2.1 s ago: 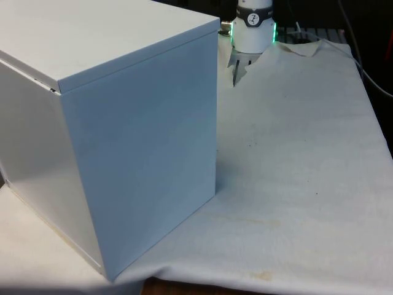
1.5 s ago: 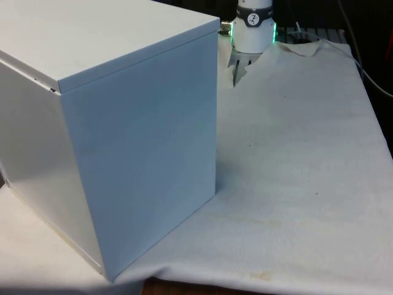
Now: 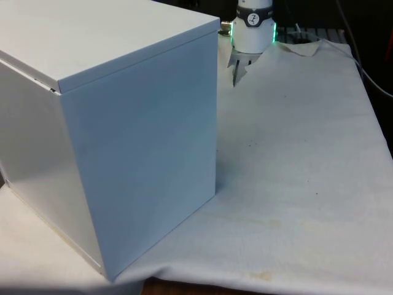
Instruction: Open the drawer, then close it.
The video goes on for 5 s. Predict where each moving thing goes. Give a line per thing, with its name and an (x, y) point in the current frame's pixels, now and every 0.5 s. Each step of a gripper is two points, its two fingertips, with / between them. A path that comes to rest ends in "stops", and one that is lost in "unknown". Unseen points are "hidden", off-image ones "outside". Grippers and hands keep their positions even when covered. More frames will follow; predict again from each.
white drawer: hidden hidden hidden hidden hidden (168, 39) (174, 37) (190, 32) (199, 29) (206, 27) (206, 26)
gripper: (162, 17)/(188, 24) (163, 18)/(188, 25) (163, 20)/(188, 26) (166, 21)/(185, 26) (172, 23)/(178, 25) (174, 22)/(180, 24) (179, 20)/(186, 22) (194, 15)/(200, 17) (203, 12)/(209, 14) (210, 9)/(216, 11) (211, 8)/(217, 10)

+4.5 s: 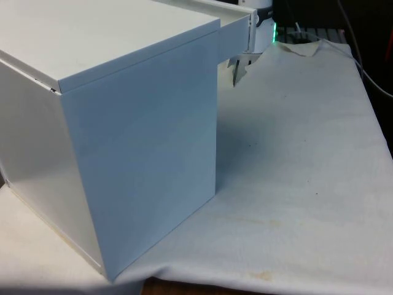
white drawer: (206, 27) (206, 26) (206, 26) (208, 26) (215, 24) (219, 24) (223, 25) (221, 27) (221, 27) (219, 30) (217, 34)
gripper: (210, 9)/(216, 11) (211, 8)/(217, 10) (211, 8)/(217, 10) (213, 7)/(220, 9) (221, 4)/(227, 6) (226, 5)/(232, 7) (229, 6)/(236, 8) (228, 9)/(235, 11) (227, 10)/(234, 12) (221, 13)/(233, 16) (212, 16)/(233, 21)

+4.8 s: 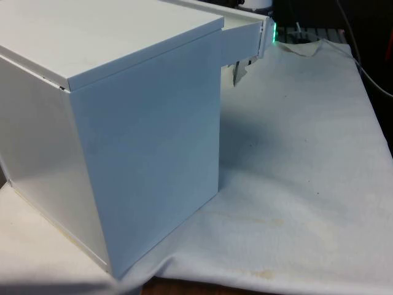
white drawer: (218, 31) (216, 39) stops
gripper: (217, 15)/(232, 19) (205, 18)/(233, 25) (205, 18)/(233, 25) (206, 17)/(234, 24) (208, 16)/(237, 22) (214, 15)/(243, 22) (223, 18)/(250, 25) (224, 22)/(247, 30) (221, 25)/(243, 33) (220, 25)/(242, 33) (216, 27)/(238, 34)

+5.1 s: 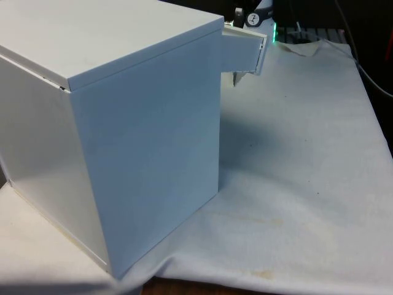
white drawer: (216, 39) (216, 39) (216, 39) (216, 39) (216, 39) (216, 39) (216, 39) (214, 37) (210, 31) (205, 29) (200, 30)
gripper: (215, 27)/(236, 34) (212, 28)/(233, 35) (209, 28)/(229, 35) (207, 29)/(225, 35) (204, 29)/(221, 35) (205, 30)/(215, 34) (204, 31)/(211, 34) (201, 29)/(208, 32) (198, 20)/(204, 23) (193, 15)/(199, 17) (189, 16)/(195, 18)

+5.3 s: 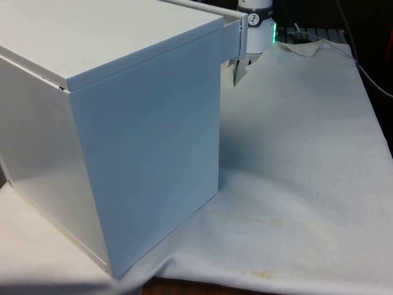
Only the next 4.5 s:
white drawer: (197, 31) (192, 35) (185, 33) (179, 36) (172, 37) hidden hidden hidden hidden hidden
gripper: (187, 17)/(193, 19) (182, 22)/(189, 25) (177, 20)/(183, 22) (171, 21)/(177, 23) (166, 22)/(173, 25) (163, 23)/(170, 25) (163, 23)/(169, 25) (162, 23)/(168, 25) (162, 22)/(169, 26) (157, 21)/(177, 26)

